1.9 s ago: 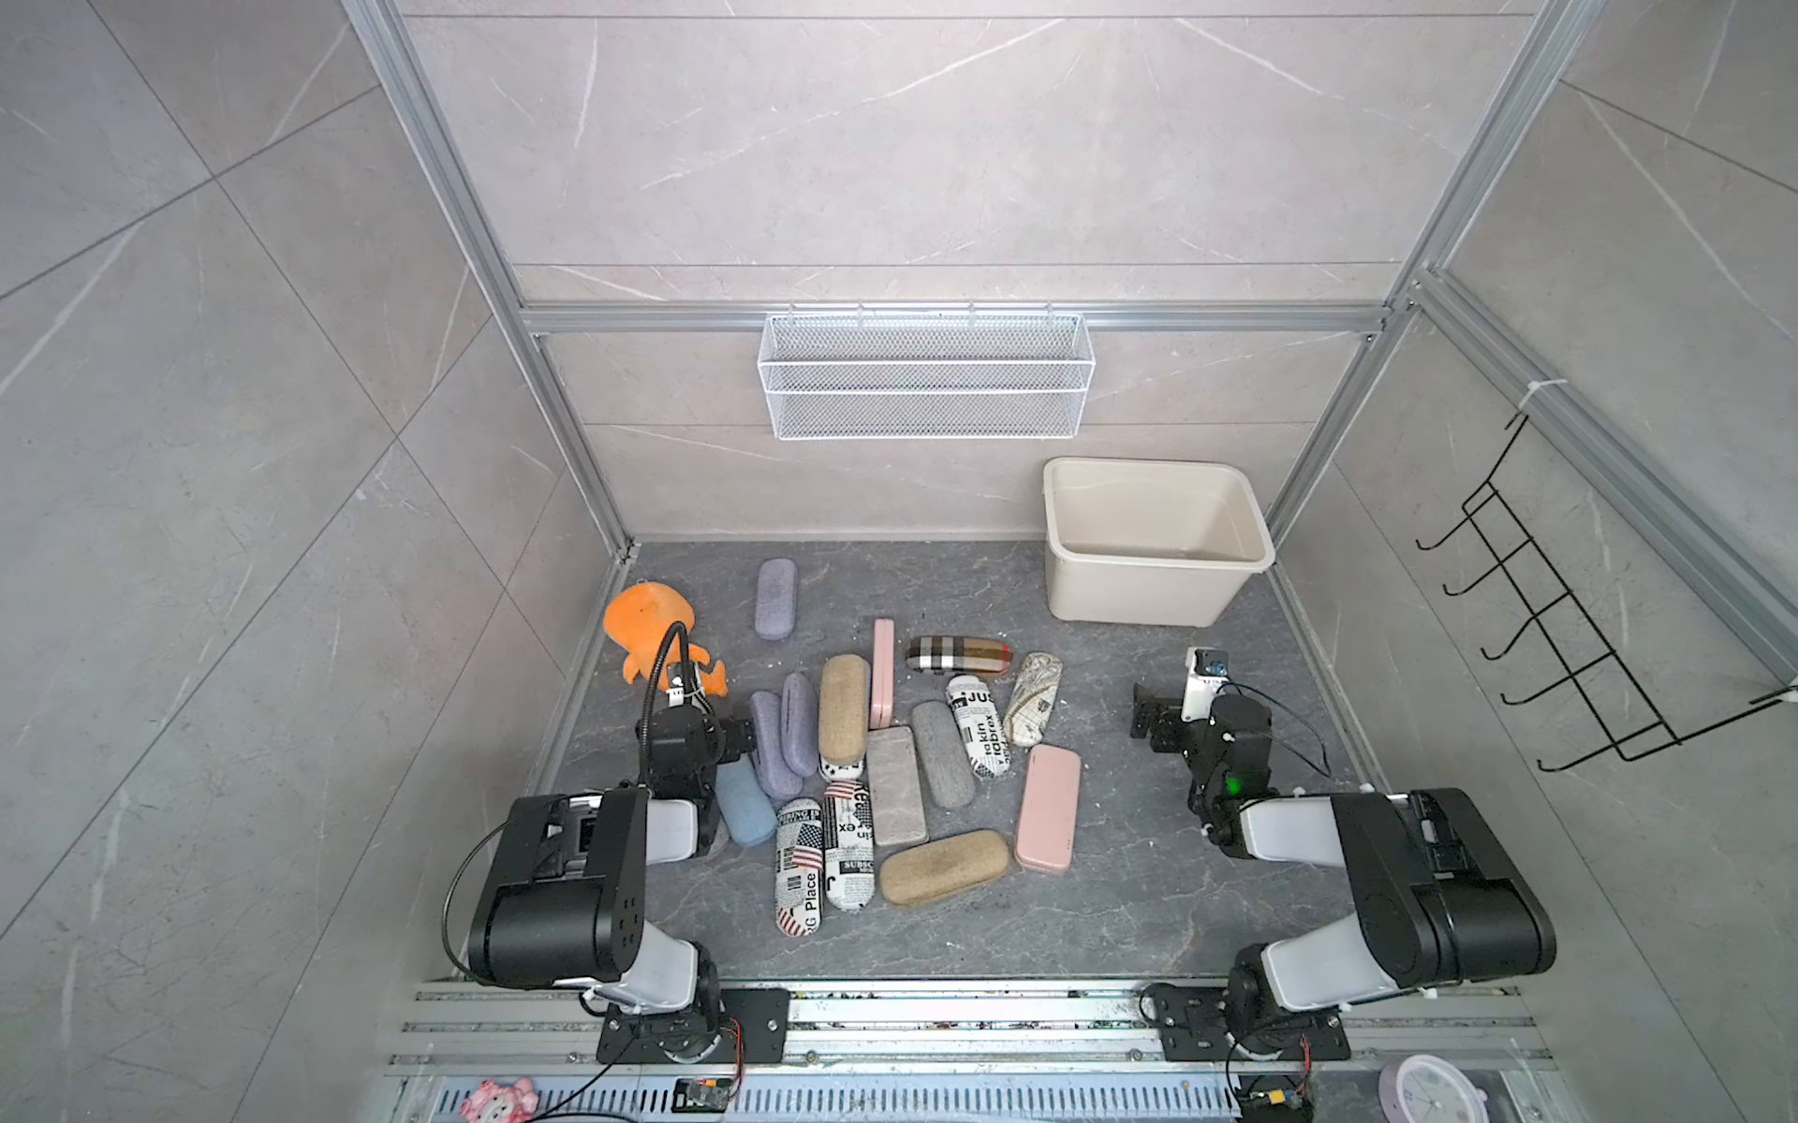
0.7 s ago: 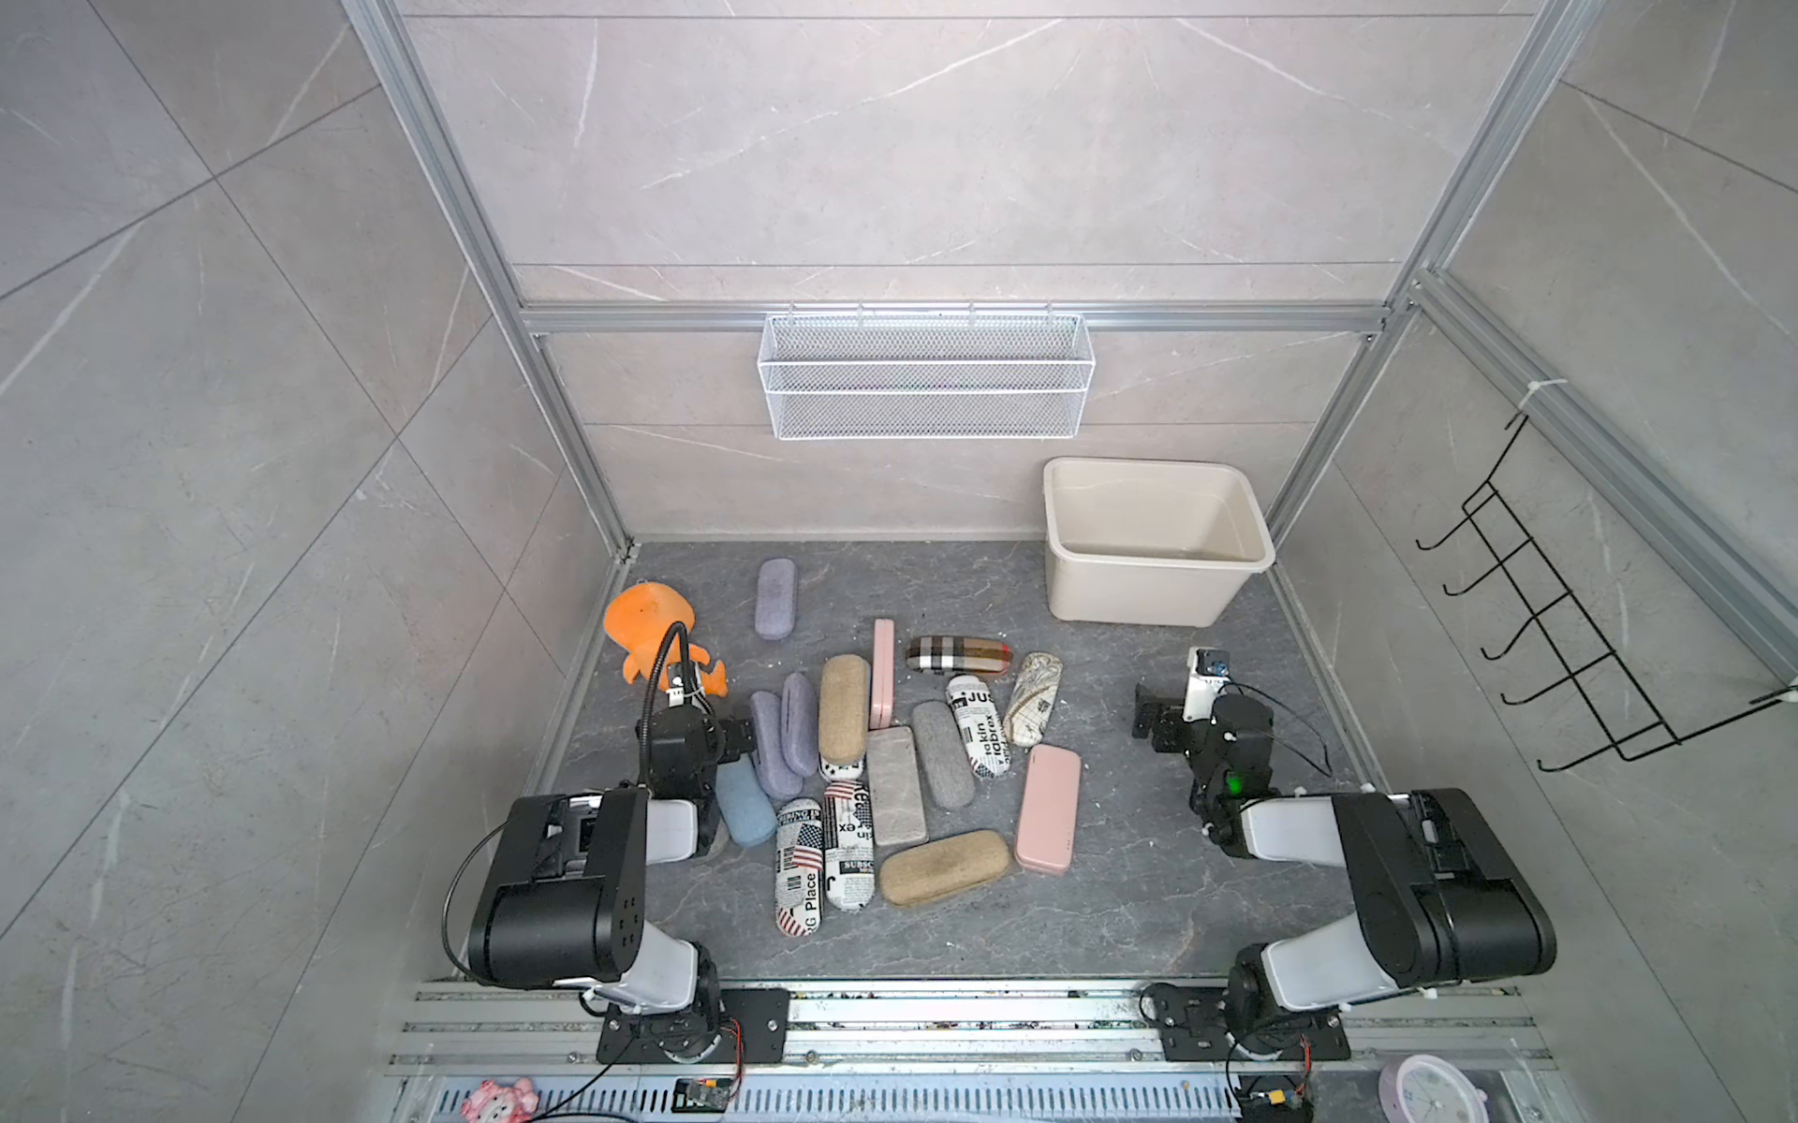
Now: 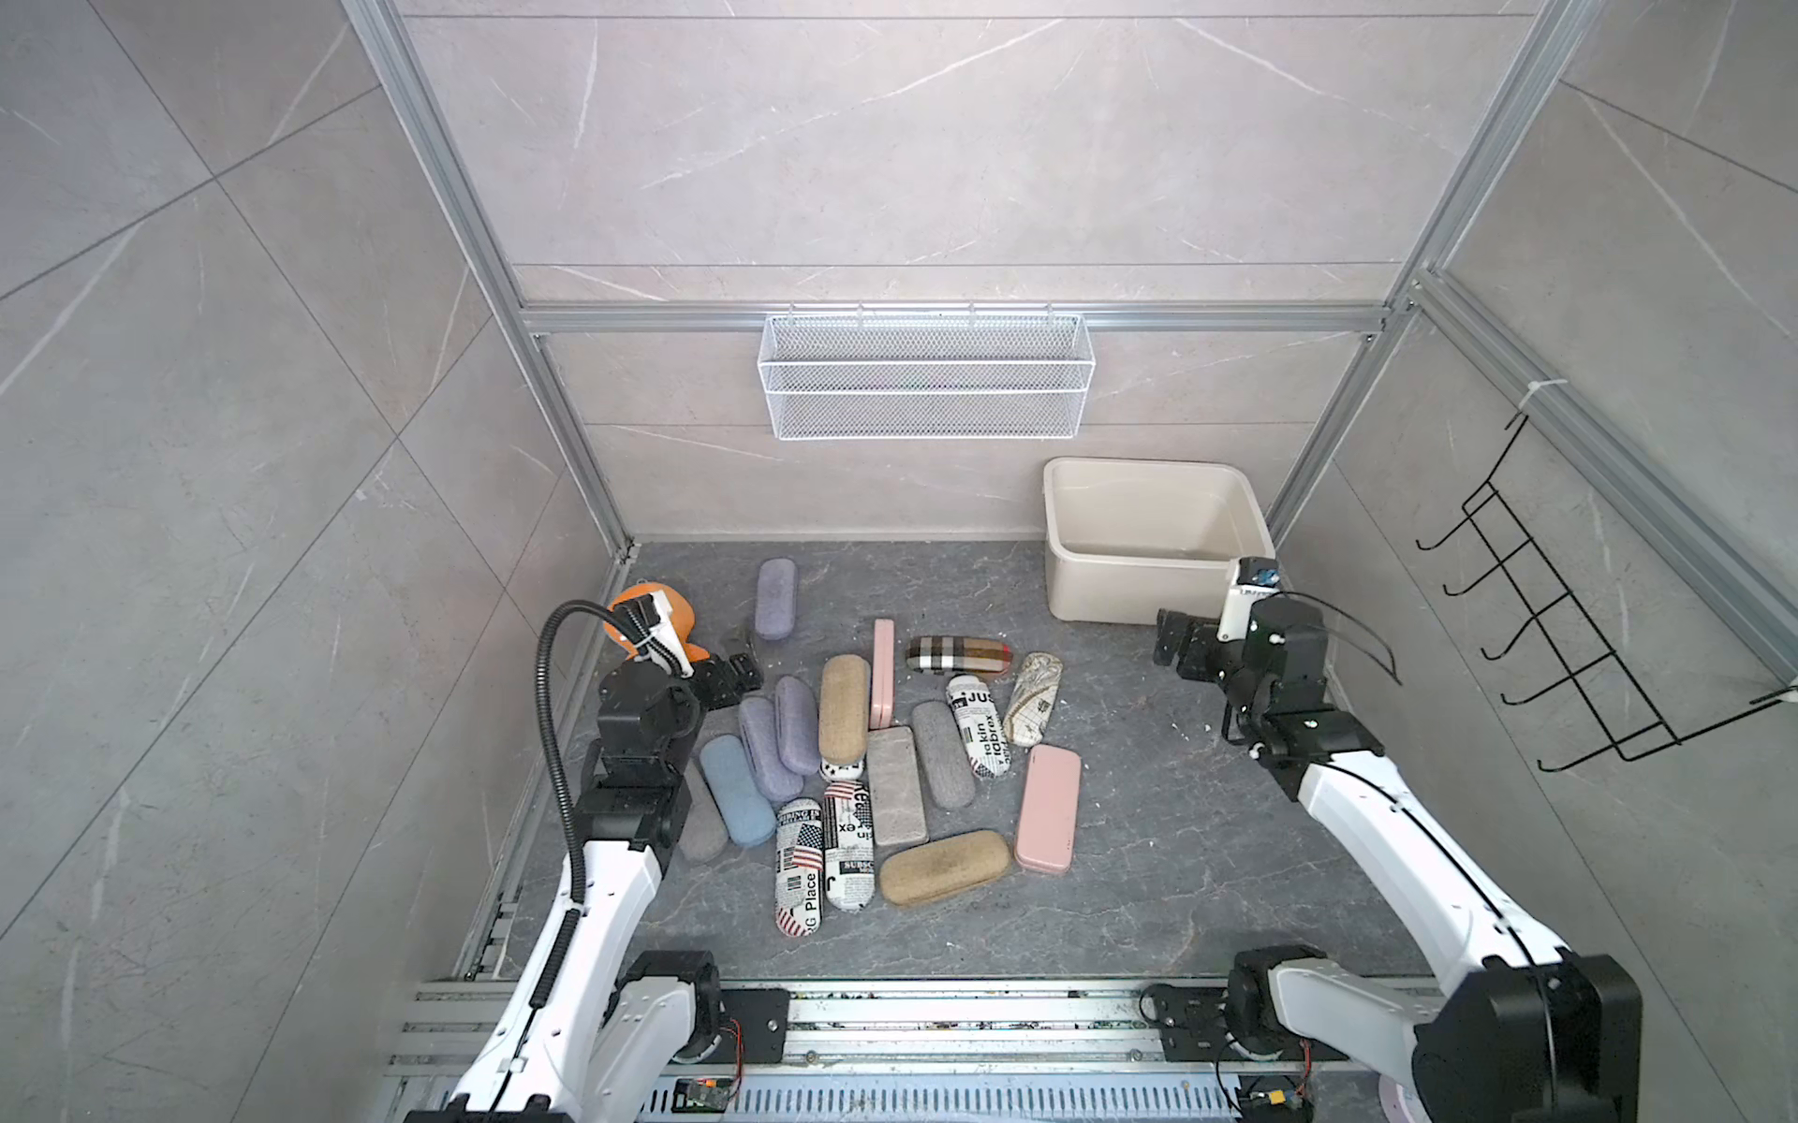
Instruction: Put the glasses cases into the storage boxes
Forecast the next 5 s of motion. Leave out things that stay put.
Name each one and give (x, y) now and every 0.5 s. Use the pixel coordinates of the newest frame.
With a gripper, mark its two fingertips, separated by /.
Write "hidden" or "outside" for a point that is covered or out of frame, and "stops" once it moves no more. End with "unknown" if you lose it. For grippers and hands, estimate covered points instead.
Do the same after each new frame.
beige plastic storage box: (1155, 542) (1155, 542) (1155, 542) (1155, 542) (1155, 542) (1155, 542) (1157, 542) (1161, 546) (1155, 544) (1152, 570) (1170, 607)
robot's left gripper: (679, 640)/(751, 622) (702, 680)/(752, 640) (743, 714)/(786, 675) (752, 715)/(793, 677) (763, 715)/(801, 677) (767, 714)/(804, 677) stops
robot's right gripper: (1161, 614)/(1234, 624) (1169, 624)/(1219, 645) (1156, 561)/(1207, 572) (1265, 530)/(1314, 558) (1261, 493)/(1307, 514) (1252, 530)/(1298, 548) (1257, 539)/(1291, 553) (1256, 560)/(1275, 567) (1260, 552)/(1269, 556) (1259, 584)/(1269, 588) (1281, 660)/(1291, 668)

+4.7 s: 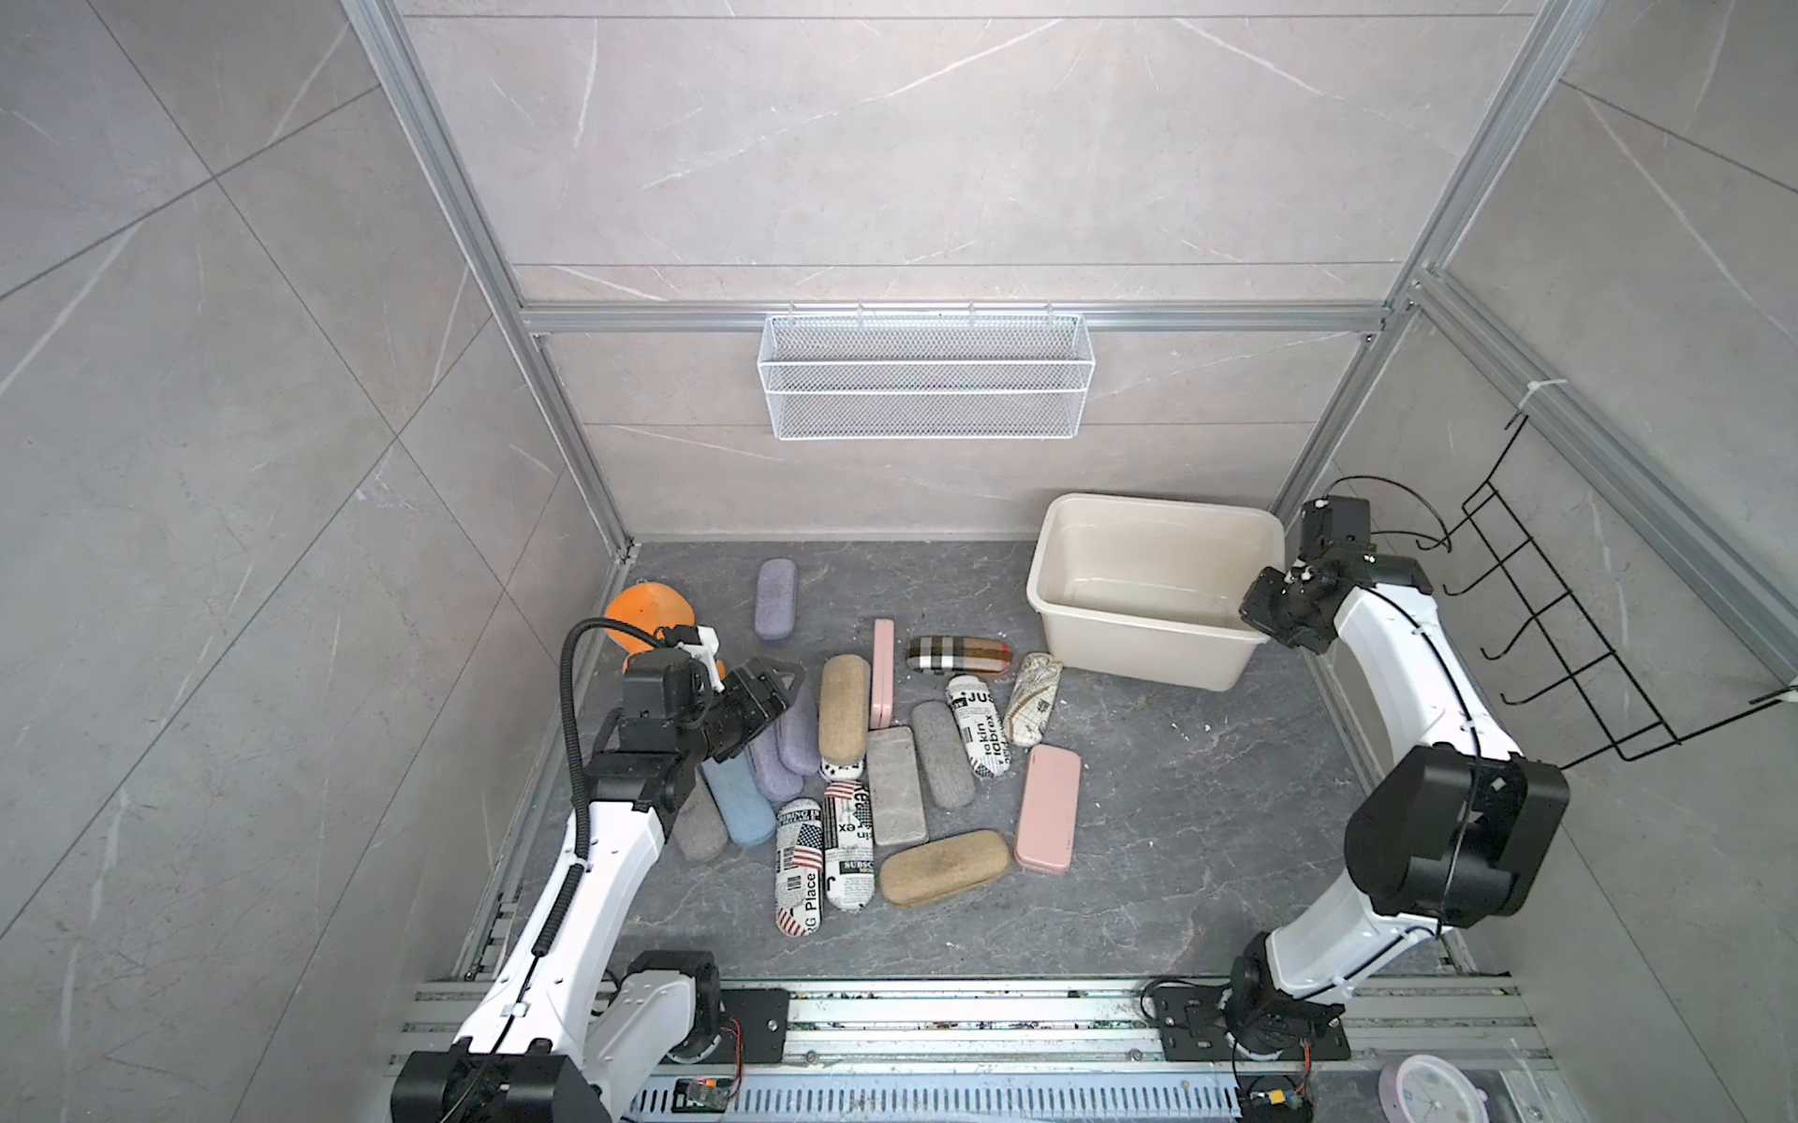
beige plastic storage box: (1155, 590) (1180, 619) (1190, 631) (1191, 632) (1191, 632) (1191, 632) (1209, 665) (1245, 722) (1256, 736) (1256, 736) (1231, 716)
robot's right gripper: (1260, 620)/(1270, 625) (1286, 673)/(1301, 684) (1278, 692)/(1313, 717) (1252, 641)/(1296, 663) (1121, 596)/(1169, 597) (1107, 615)/(1146, 610) (1113, 627)/(1125, 626) (1145, 655)/(1156, 657) (1150, 675)/(1166, 678) (1150, 674)/(1161, 677) (1121, 663)/(1135, 665)

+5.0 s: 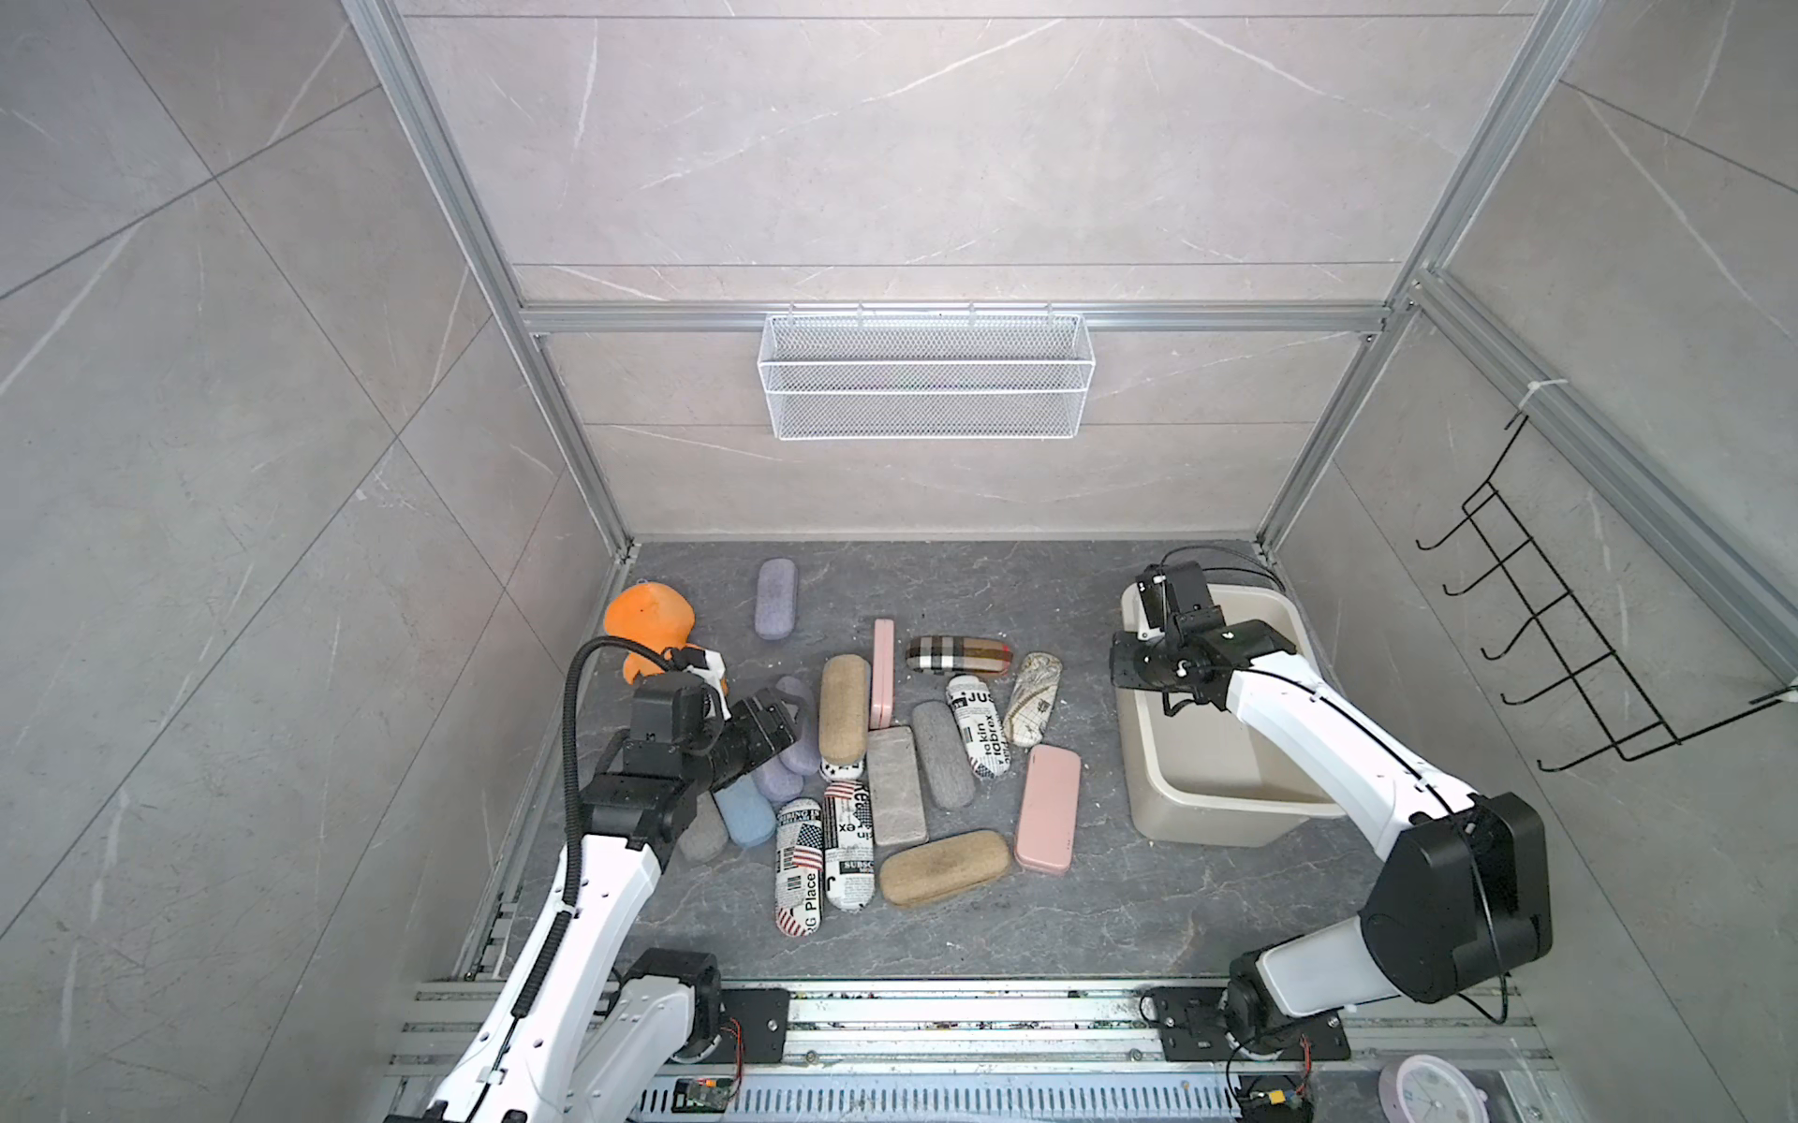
tan glasses case: (843, 707) (843, 707) (843, 707) (843, 707) (843, 707) (843, 707) (843, 703) (867, 679) (919, 683) (941, 669) (951, 654)
robot's left gripper: (761, 736)/(805, 705) (742, 722)/(791, 688) (730, 705)/(784, 673) (747, 730)/(803, 703) (792, 715)/(855, 700) (814, 724)/(871, 717) (818, 726)/(863, 721) (844, 708)/(886, 706) (899, 711)/(939, 720) (920, 692)/(959, 704) (931, 683)/(968, 694)
robot's right gripper: (1121, 663)/(1135, 665) (1100, 664)/(1137, 667) (1087, 637)/(1116, 639) (1064, 637)/(1114, 637) (1041, 663)/(1092, 657) (1033, 675)/(1085, 667) (1032, 678)/(1081, 671) (1038, 673)/(1087, 667) (1035, 656)/(1082, 658) (999, 639)/(1041, 640) (959, 643)/(995, 646)

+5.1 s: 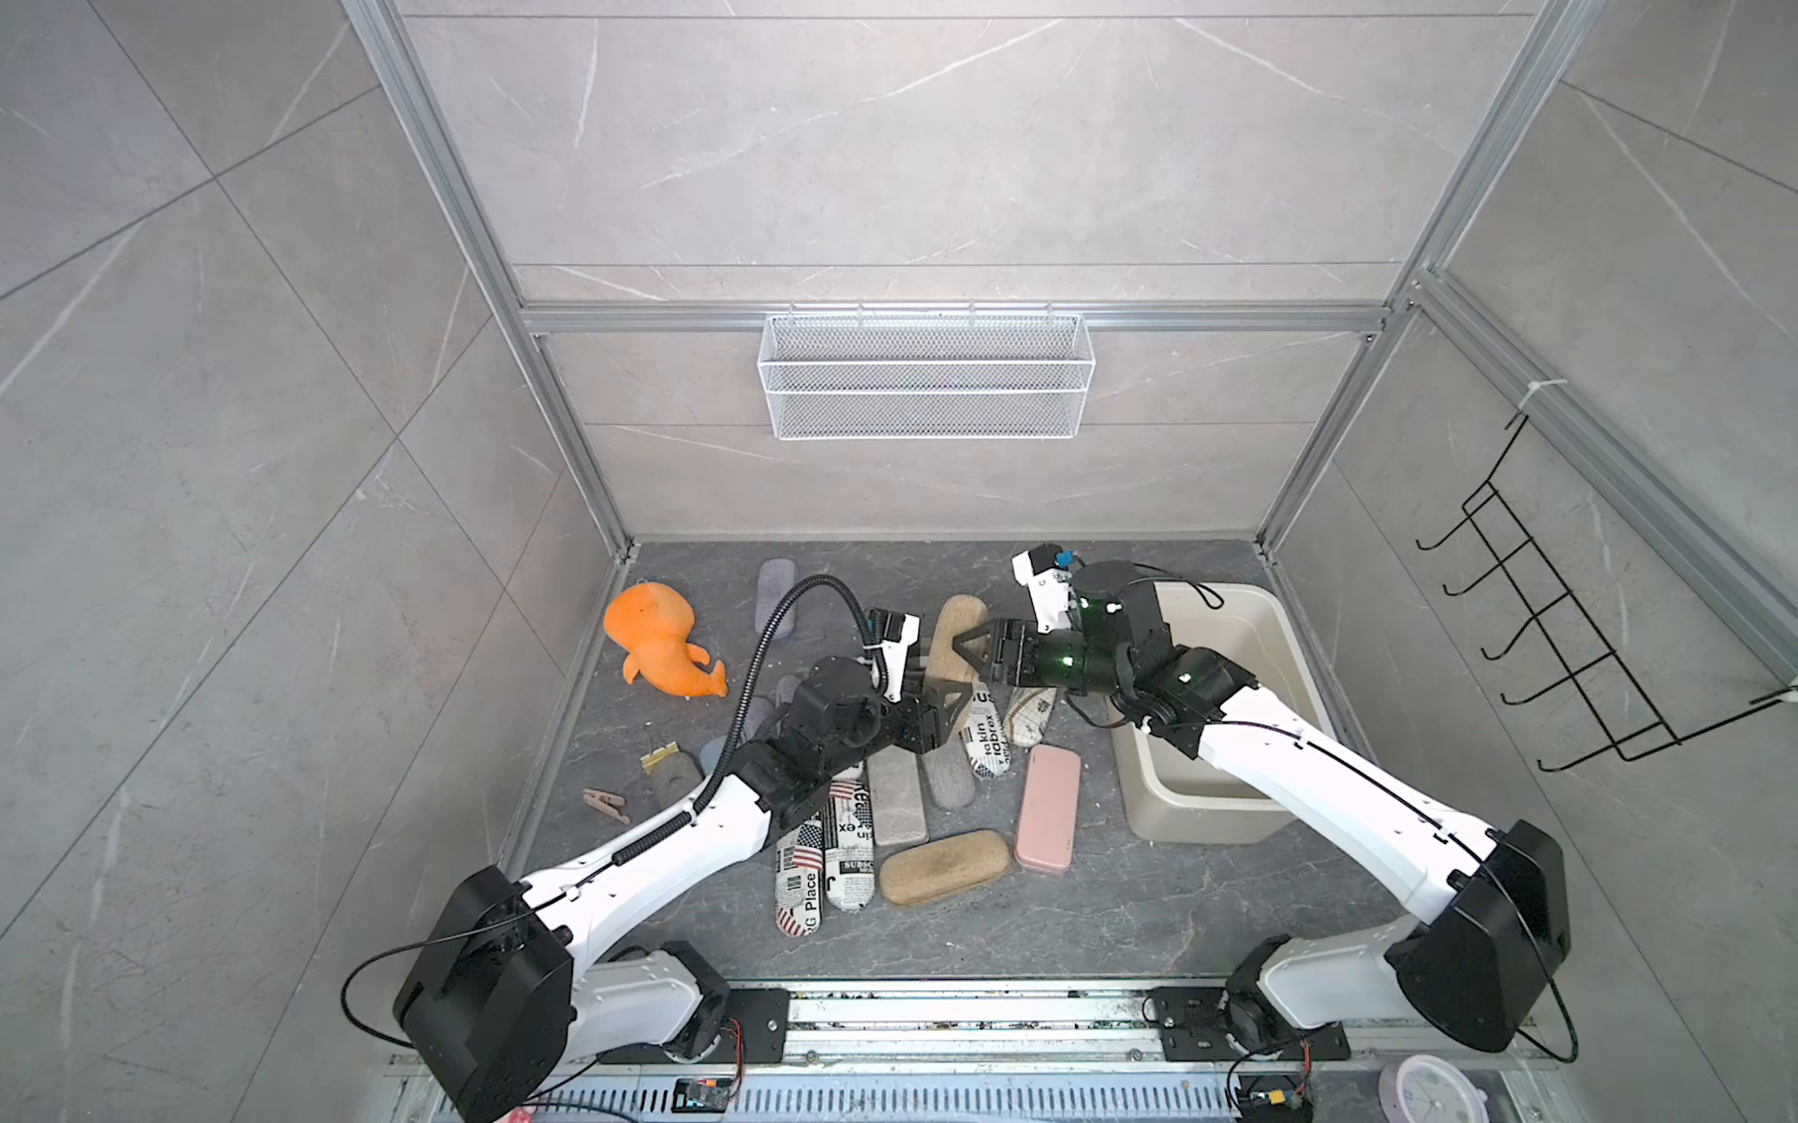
tan glasses case: (952, 651) (955, 643) (955, 634) (975, 612) (1053, 637) (1132, 661) (1153, 692) (1146, 701) stops
robot's left gripper: (933, 679)/(970, 690) (939, 671)/(974, 681) (927, 675)/(978, 690) (854, 690)/(915, 699) (792, 726)/(858, 720) (805, 735)/(872, 730) (810, 730)/(877, 725) (817, 730)/(886, 725) (798, 684)/(870, 671) (748, 623)/(808, 605) (749, 616)/(806, 606)
robot's right gripper: (954, 643)/(988, 646) (948, 641)/(974, 643) (950, 630)/(971, 632) (969, 601)/(995, 600) (1091, 585)/(1122, 585) (1168, 612)/(1203, 612) (1142, 664)/(1174, 663) (1136, 660)/(1179, 662) (1130, 620)/(1173, 627) (1106, 635)/(1150, 642) (1098, 635)/(1146, 640)

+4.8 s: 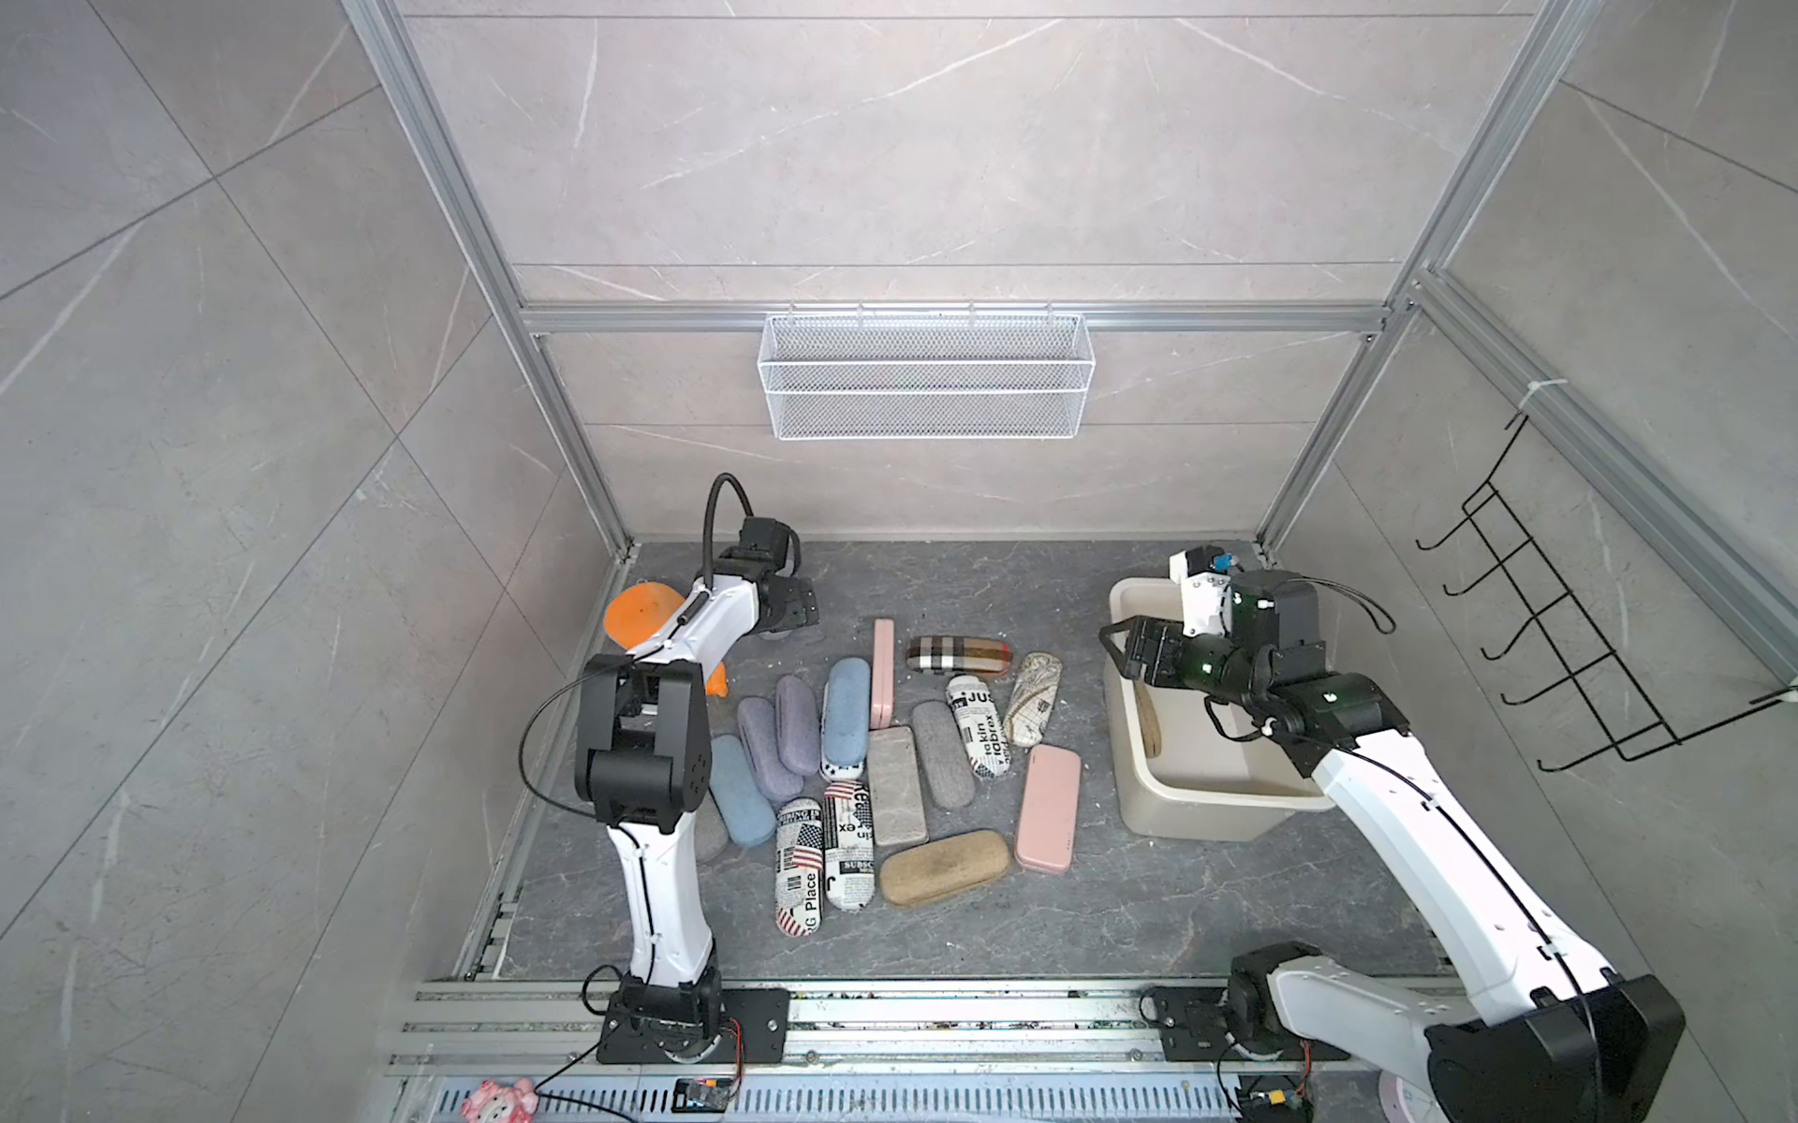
lavender glasses case: (775, 598) (775, 598) (775, 598) (775, 598) (774, 602) (788, 626) (882, 651) (975, 677) (985, 670) (979, 664) (1002, 642)
robot's left gripper: (745, 624)/(804, 611) (751, 611)/(804, 604) (751, 617)/(796, 613) (750, 614)/(796, 610) (753, 617)/(792, 614) (757, 641)/(796, 632) (874, 685)/(917, 692) (952, 707)/(993, 724) (966, 699)/(1006, 715) (965, 699)/(1006, 715) (917, 705)/(979, 729)
robot's right gripper: (1101, 633)/(1148, 639) (1092, 638)/(1139, 642) (1088, 640)/(1135, 643) (1088, 641)/(1135, 644) (1088, 642)/(1134, 644) (1073, 648)/(1116, 648) (1078, 663)/(1122, 656) (1012, 684)/(1048, 681) (977, 669)/(1007, 669) (974, 662)/(994, 663) (983, 627)/(1006, 625)

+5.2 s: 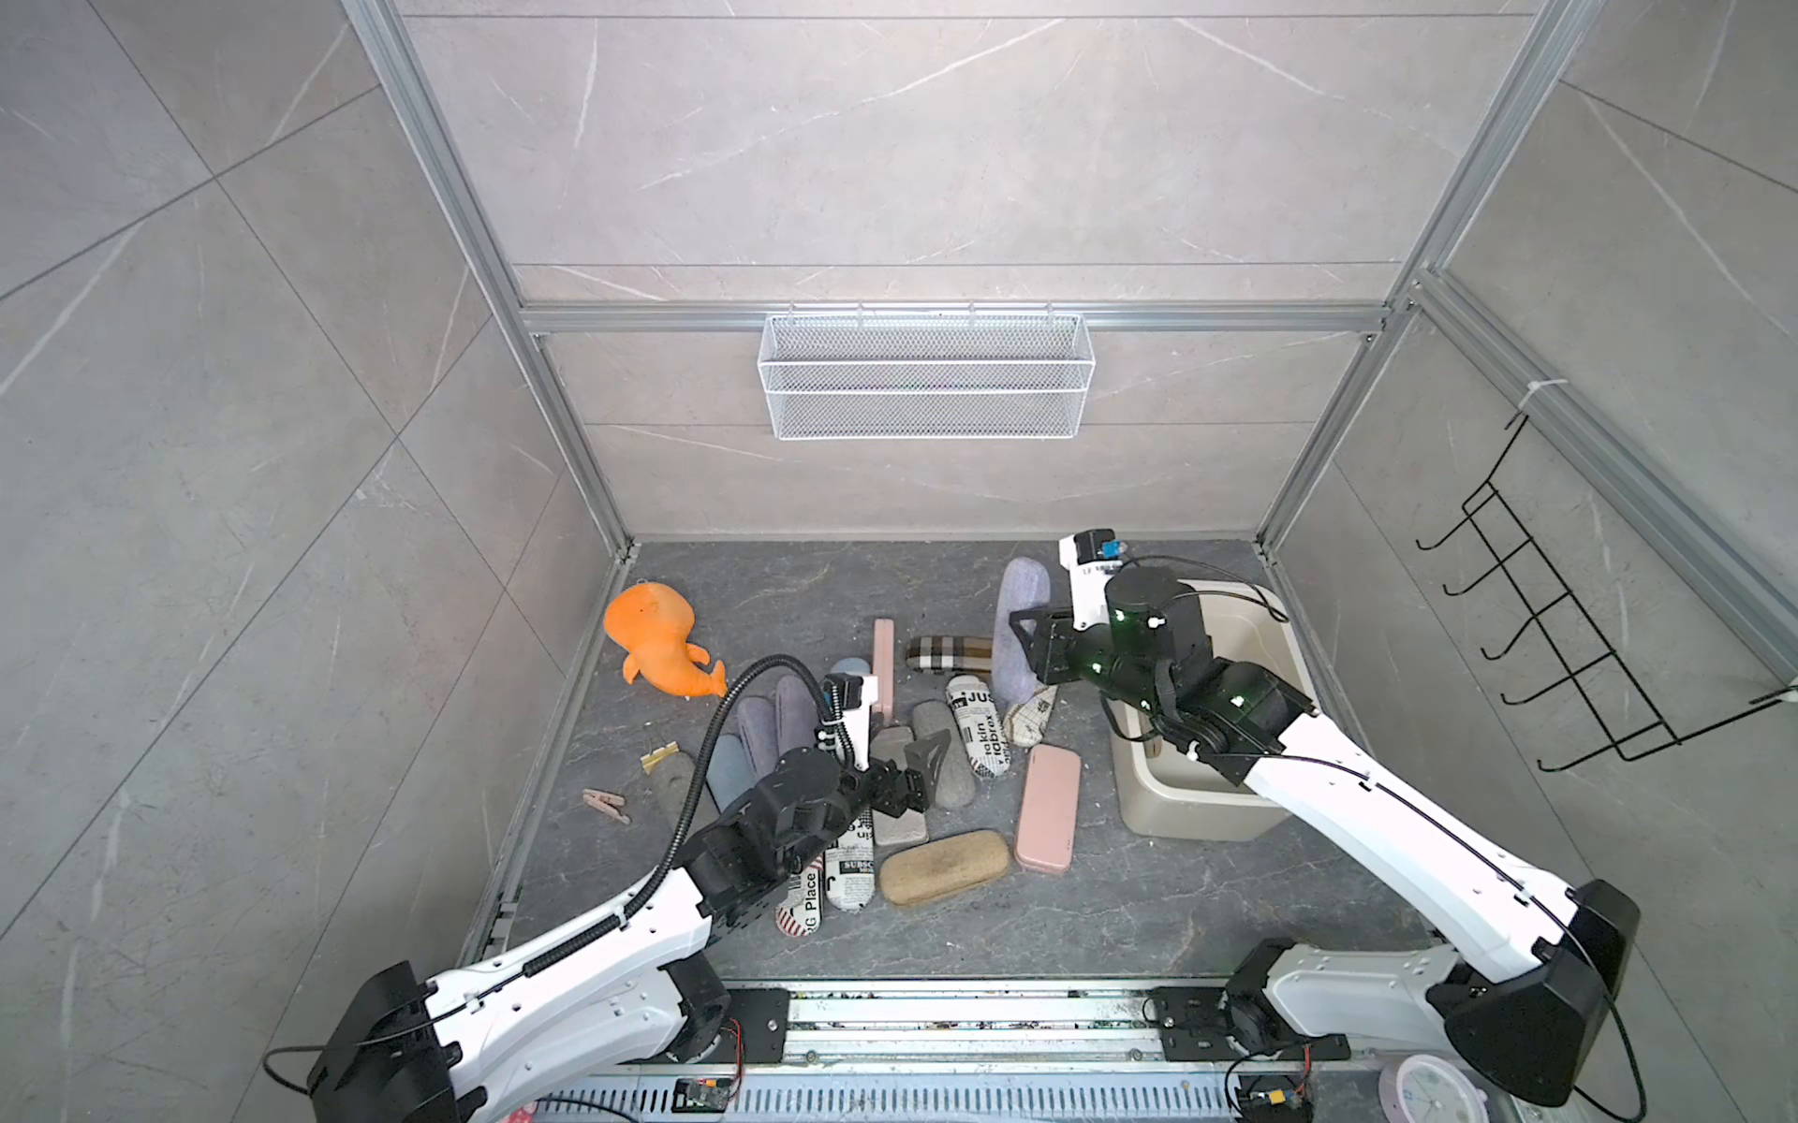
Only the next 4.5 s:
lavender glasses case: (1020, 629) (1188, 629) (1198, 669) (1200, 689) (1200, 704) stops
robot's left gripper: (885, 717)/(948, 736) (857, 727)/(922, 741) (855, 730)/(921, 744) (849, 731)/(916, 741) (841, 733)/(910, 741) (786, 732)/(862, 721) (726, 767)/(792, 735) (804, 729)/(864, 718) (820, 736)/(874, 730) (830, 731)/(871, 727)
robot's right gripper: (1013, 618)/(1038, 615) (1176, 619)/(1208, 621) (1185, 643)/(1216, 643) (1154, 663)/(1183, 662) (1130, 667)/(1171, 668) (1132, 620)/(1177, 624) (1080, 633)/(1132, 629) (1073, 644)/(1129, 638) (1065, 649)/(1118, 642) (1066, 651)/(1114, 644)

